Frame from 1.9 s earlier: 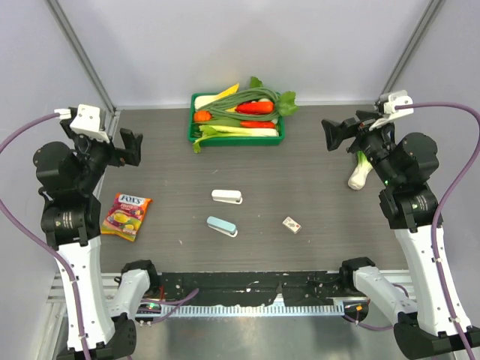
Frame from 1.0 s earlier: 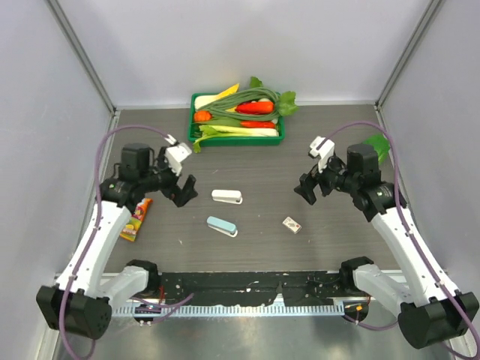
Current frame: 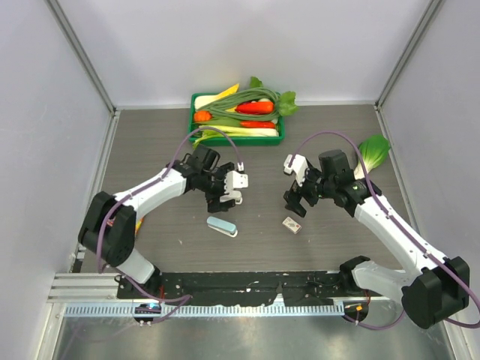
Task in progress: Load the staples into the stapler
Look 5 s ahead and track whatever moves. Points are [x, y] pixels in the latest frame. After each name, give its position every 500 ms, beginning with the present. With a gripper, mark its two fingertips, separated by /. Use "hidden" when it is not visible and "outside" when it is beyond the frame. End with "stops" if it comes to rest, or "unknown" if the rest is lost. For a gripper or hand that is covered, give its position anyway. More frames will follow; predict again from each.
white stapler: [227, 196] [227, 196] [227, 196] [228, 196] [229, 195] [237, 177] [247, 182] [252, 187] [251, 180] [246, 159] [245, 156]
robot's left gripper: [228, 185]/[228, 210] [235, 185]/[235, 202] [236, 189]/[235, 202] [235, 194]/[235, 204] [236, 196]/[236, 203] [246, 166]/[246, 174] [258, 178]/[257, 187] [261, 179]/[260, 187] [262, 175]/[261, 184] [250, 145]/[252, 152] [249, 144]/[252, 150]
robot's right gripper: [286, 207]/[297, 184] [287, 209]/[297, 185] [287, 209]/[297, 186] [287, 210]/[297, 187] [286, 210]/[296, 187] [284, 195]/[296, 169] [269, 187]/[276, 161] [267, 200]/[268, 176] [264, 193]/[265, 182] [260, 196]/[261, 184] [266, 183]/[273, 160]

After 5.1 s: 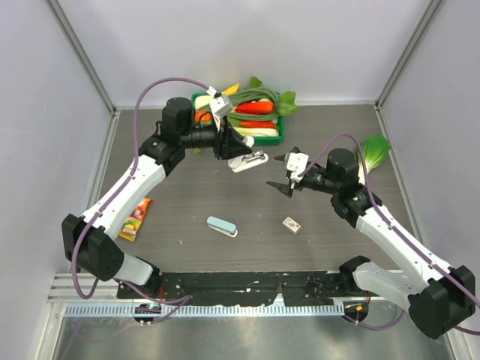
white stapler: [245, 156] [246, 162] [247, 169] [247, 180] [247, 185] [247, 185] [245, 178] [239, 168] [233, 160] [231, 160] [235, 172]
robot's left gripper: [249, 144]/[252, 150] [251, 149]/[254, 154] [252, 158]/[254, 163] [256, 175]/[256, 182] [257, 175]/[257, 183] [258, 174]/[258, 182] [257, 161]/[259, 167] [251, 145]/[254, 150] [239, 133]/[242, 137] [238, 132]/[240, 136] [246, 151]/[247, 157]
robot's right gripper: [267, 182]/[274, 159] [267, 185]/[272, 162] [268, 190]/[271, 166] [261, 188]/[264, 165] [257, 195]/[258, 185] [257, 193]/[257, 188] [254, 193]/[254, 188] [246, 185]/[246, 180] [239, 180]/[241, 176] [238, 179]/[240, 175] [246, 185]/[247, 171]

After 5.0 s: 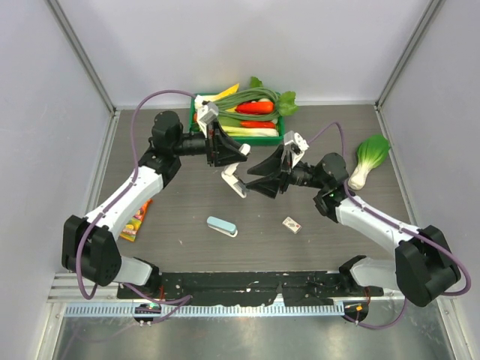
white stapler: [235, 172] [240, 176] [242, 178] [242, 178] [243, 179] [249, 178] [258, 183] [259, 190] [252, 195] stops
robot's left gripper: [246, 151]/[247, 157] [253, 156]/[253, 162] [255, 156]/[254, 162] [255, 156]/[255, 162] [255, 152]/[255, 165] [235, 139]/[242, 154] [177, 139]/[200, 154] [149, 164]/[176, 179] [148, 166]/[175, 181] stops
robot's right gripper: [247, 184]/[248, 171] [243, 188]/[244, 172] [240, 191]/[240, 178] [240, 186]/[241, 180] [240, 186]/[241, 181] [245, 186]/[247, 181] [255, 187]/[260, 184] [256, 195]/[261, 193] [251, 200]/[257, 197] stops

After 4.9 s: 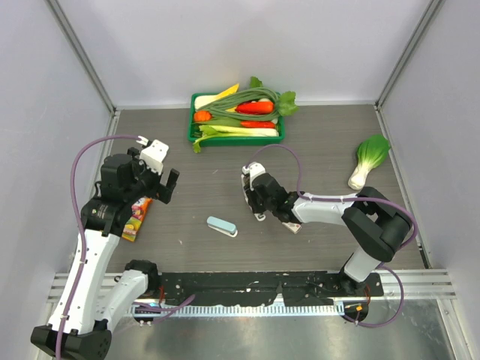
light blue stapler: [222, 227] [222, 227] [222, 227] [222, 227] [222, 227] [222, 227] [221, 223] [224, 207] [228, 197] [229, 199] [227, 194]
robot's left gripper: [149, 168]/[175, 183] [150, 168]/[176, 183] [169, 173]/[188, 195] [219, 200]/[220, 225] [233, 212]/[231, 231] [227, 223]/[225, 238] [226, 224]/[226, 232] [231, 195]/[231, 204] [234, 195]/[234, 204] [234, 192]/[234, 201] [232, 187]/[233, 196]
robot's right gripper: [250, 203]/[255, 199] [246, 198]/[253, 193] [248, 187]/[260, 177] [276, 197]/[285, 181] [280, 199]/[288, 184] [280, 200]/[288, 185] [280, 201]/[287, 186] [274, 216]/[275, 198] [249, 209]/[246, 193] [242, 208]/[240, 194] [239, 204]/[238, 194]

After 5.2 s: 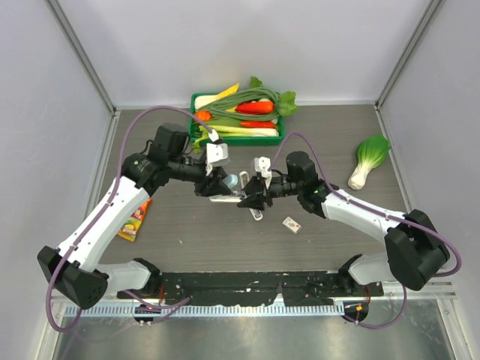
light blue stapler: [226, 191] [222, 185] [215, 160] [209, 149] [211, 140] [215, 169] [216, 183] [216, 183] [216, 179] stops
robot's left gripper: [230, 182]/[231, 191] [229, 171]/[231, 180] [222, 139]/[225, 145] [215, 129]/[219, 133] [213, 127]/[216, 132] [221, 162]/[223, 170] [224, 178]/[225, 186] [224, 178]/[225, 186] [227, 166]/[229, 174] [225, 173]/[226, 181] [226, 170]/[228, 178]
robot's right gripper: [238, 204]/[238, 195] [232, 201]/[233, 192] [222, 185]/[223, 178] [211, 183]/[212, 178] [218, 182]/[219, 173] [234, 173]/[235, 156] [234, 184]/[234, 170] [228, 192]/[228, 180] [220, 203]/[221, 191] [239, 182]/[238, 168] [226, 187]/[225, 176]

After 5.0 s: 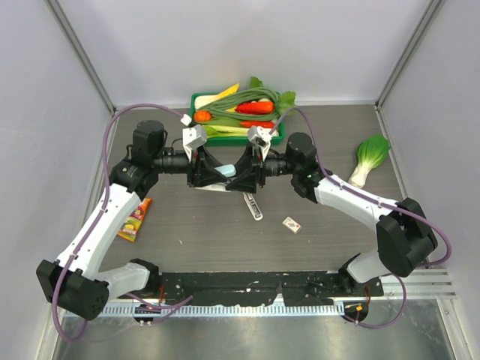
light blue stapler: [215, 179] [214, 178] [212, 163] [213, 159] [214, 153] [215, 150] [218, 162] [212, 178] [212, 193] [217, 203] [218, 206]
robot's left gripper: [226, 170]/[228, 178] [227, 168]/[229, 175] [221, 145]/[224, 150] [217, 138]/[220, 143] [207, 131]/[211, 135] [203, 129]/[207, 132] [204, 124]/[212, 135] [185, 120]/[204, 132] [144, 127]/[172, 135] [141, 133]/[169, 140] [165, 149]/[184, 168]
robot's right gripper: [226, 187]/[225, 176] [219, 187]/[219, 185] [219, 175]/[220, 172] [224, 170]/[225, 166] [229, 167]/[231, 163] [232, 160]/[234, 157] [231, 172]/[233, 169] [222, 185]/[225, 181] [217, 202]/[219, 198] [218, 206]/[220, 202] [219, 208]/[221, 204]

